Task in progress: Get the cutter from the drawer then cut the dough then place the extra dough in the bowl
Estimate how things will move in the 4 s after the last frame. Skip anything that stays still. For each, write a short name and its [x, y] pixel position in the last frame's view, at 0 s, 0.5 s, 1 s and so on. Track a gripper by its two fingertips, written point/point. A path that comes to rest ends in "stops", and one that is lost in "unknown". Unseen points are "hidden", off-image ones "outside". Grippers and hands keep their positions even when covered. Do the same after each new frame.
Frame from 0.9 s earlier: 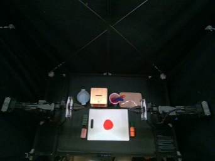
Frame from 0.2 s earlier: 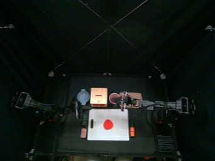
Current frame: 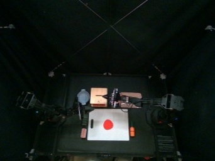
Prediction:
wooden drawer with red front: [99, 100] [99, 100] [99, 100] [99, 100] [99, 100] [99, 100] [99, 101] [98, 104] [98, 106]
left gripper: [94, 109]/[94, 110] [97, 108]/[98, 109] [98, 108]/[101, 109] [98, 107]/[101, 108] [98, 106]/[101, 107] [98, 105]/[100, 107] [98, 107]/[100, 108] [98, 110]/[99, 111] [98, 112]/[99, 113]
right gripper: [102, 96]/[102, 97] [95, 95]/[95, 96] stops

